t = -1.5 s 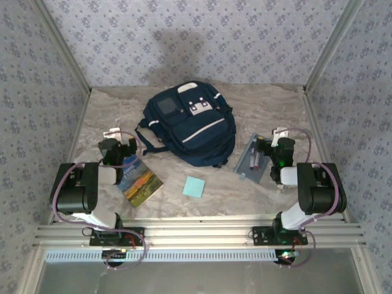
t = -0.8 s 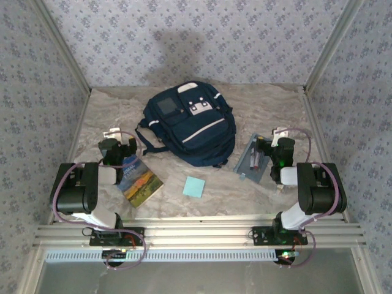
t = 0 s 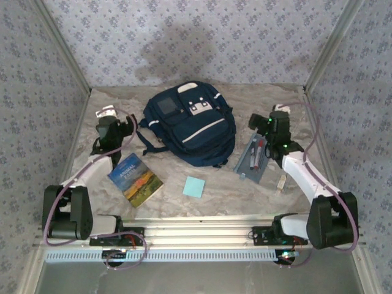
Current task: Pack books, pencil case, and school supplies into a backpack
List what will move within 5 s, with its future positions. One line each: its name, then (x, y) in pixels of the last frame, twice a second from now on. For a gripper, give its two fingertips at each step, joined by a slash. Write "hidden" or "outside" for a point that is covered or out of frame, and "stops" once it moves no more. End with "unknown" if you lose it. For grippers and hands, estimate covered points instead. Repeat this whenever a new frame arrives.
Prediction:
navy backpack: (190, 124) (190, 123) (190, 123) (192, 121) (199, 117) (210, 122) (208, 120) (196, 118) (186, 114) (188, 114) (196, 116)
translucent blue pencil case with pens: (256, 159) (256, 159) (256, 159) (256, 159) (258, 160) (265, 167) stops
left gripper: (132, 116)/(137, 123) (141, 117)/(144, 123) (150, 118)/(152, 123) (153, 122)/(155, 126) (164, 123)/(166, 127) (176, 123)/(177, 127) (176, 122)/(177, 126) (169, 132)/(170, 136) (165, 127)/(166, 131) (164, 121)/(165, 124) (169, 122)/(170, 126)
right gripper: (252, 116)/(249, 126) (239, 123)/(237, 132) (226, 131)/(224, 138) (226, 127)/(224, 134) (234, 107)/(231, 115) (229, 109)/(227, 118) (213, 140)/(211, 148) (214, 135)/(212, 143) (208, 129)/(206, 136) (192, 137)/(191, 145) (187, 138)/(185, 147)

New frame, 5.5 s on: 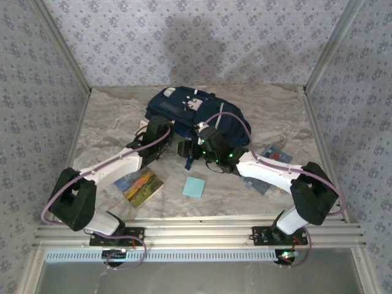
left gripper: (171, 123)/(172, 127) (171, 124)/(173, 127) (171, 125)/(173, 129) (171, 125)/(173, 129) (171, 126)/(172, 129) (169, 126)/(170, 129) (169, 119)/(171, 124) (170, 119)/(168, 131) (171, 123)/(164, 146) (178, 132)/(172, 149) (184, 137)/(179, 147)
right gripper: (179, 145)/(178, 153) (180, 145)/(179, 153) (181, 142)/(180, 151) (186, 140)/(185, 150) (195, 142)/(195, 152) (206, 146)/(207, 156) (215, 148)/(217, 158) (206, 147)/(208, 155) (184, 142)/(185, 149) (183, 145)/(185, 151) (197, 148)/(200, 155)

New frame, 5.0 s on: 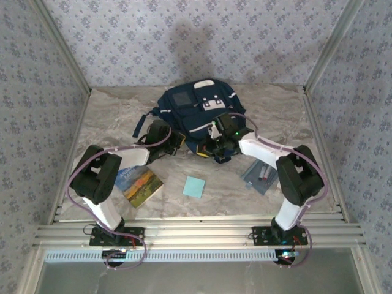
navy backpack: (202, 118) (200, 120) (196, 121) (186, 112) (183, 112) (182, 114) (180, 115) (183, 116) (194, 114) (200, 116) (202, 117)
left gripper: (184, 137)/(179, 147) (172, 134)/(168, 144) (160, 126)/(153, 142) (159, 131)/(149, 156) (163, 132)/(159, 145) (156, 133)/(152, 143) (150, 133)/(147, 142) (156, 135)/(153, 144) (172, 135)/(169, 144) (163, 132)/(164, 142) (155, 140)/(152, 153)
right gripper: (197, 148)/(200, 155) (211, 150)/(214, 157) (199, 148)/(201, 154) (173, 131)/(173, 138) (172, 133)/(173, 140) (192, 132)/(194, 138) (210, 130)/(213, 137) (219, 131)/(225, 138) (221, 135)/(236, 143) (198, 144)/(205, 150) (180, 150)/(184, 157)

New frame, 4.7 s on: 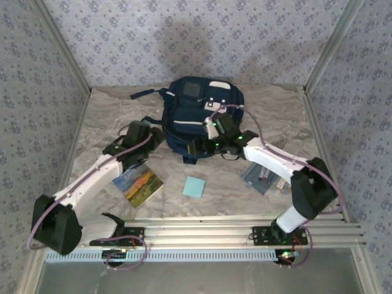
Animal Farm paperback book: (135, 180) (135, 180) (135, 180) (137, 178) (148, 166) (153, 161) (155, 160) (158, 152) (162, 147) stops
left gripper: (160, 131)/(162, 141) (151, 147)/(145, 162) (143, 162)/(128, 182) (138, 170)/(120, 193) (148, 149)/(145, 161) (148, 145)/(152, 153) (143, 151)/(146, 159) (145, 154)/(148, 161) (153, 148)/(154, 155) (157, 144)/(158, 152) (155, 145)/(156, 152)
right gripper: (189, 147)/(192, 153) (175, 152)/(179, 159) (161, 157)/(165, 165) (150, 161)/(154, 170) (152, 161)/(156, 169) (157, 159)/(160, 166) (164, 156)/(167, 162) (165, 146)/(167, 153) (168, 142)/(170, 147) (170, 140)/(172, 145) (171, 139)/(172, 145)

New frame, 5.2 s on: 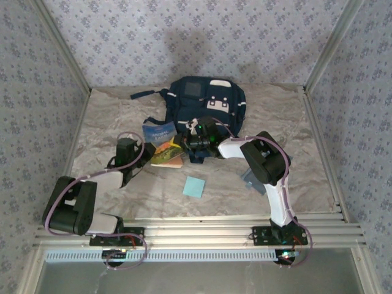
Animal Farm paperback book: (163, 144) (154, 136) (145, 128) (143, 126) (143, 124) (170, 124) (206, 123) (225, 127) (240, 133) (255, 138) (260, 137)
left gripper: (153, 146)/(154, 153) (147, 138)/(149, 145) (141, 130)/(144, 138) (141, 129)/(144, 137) (142, 130)/(145, 138) (148, 121)/(152, 133) (170, 114)/(169, 127) (186, 121)/(183, 130) (199, 130)/(196, 136) (212, 140)/(208, 142) (214, 130)/(210, 133)
right gripper: (171, 139)/(173, 145) (164, 136)/(169, 146) (157, 133)/(165, 147) (157, 132)/(164, 144) (158, 131)/(162, 139) (180, 130)/(183, 136) (216, 127)/(219, 133) (235, 132)/(238, 137) (249, 138)/(252, 143) (263, 144)/(266, 149) (268, 143)/(270, 148)

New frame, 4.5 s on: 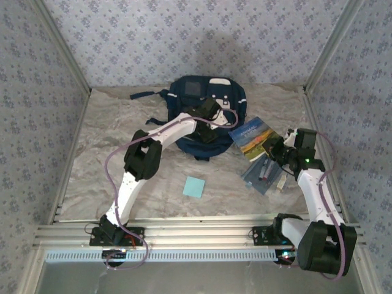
navy backpack: (206, 116) (206, 118) (207, 121) (207, 123) (205, 123) (209, 126) (209, 126) (207, 125) (205, 125) (201, 126) (193, 127)
Animal Farm paperback book: (255, 138) (260, 137) (265, 135) (269, 133) (256, 137) (221, 132) hidden hidden hidden hidden hidden
left gripper: (212, 140)/(208, 142) (214, 130)/(210, 133) (216, 121)/(213, 125) (218, 111)/(215, 116) (219, 104)/(216, 109) (225, 105)/(221, 110) (226, 105)/(222, 110) (224, 104)/(221, 110) (222, 105)/(218, 110) (216, 110)/(212, 115) (207, 114)/(203, 119)
right gripper: (263, 144)/(266, 149) (268, 143)/(270, 148) (272, 143)/(274, 148) (276, 142)/(279, 147) (264, 144)/(266, 149) (235, 138)/(238, 143) (222, 128)/(224, 134) (219, 128)/(222, 135) (219, 129)/(223, 138) (229, 136)/(237, 147) (228, 142)/(240, 154)

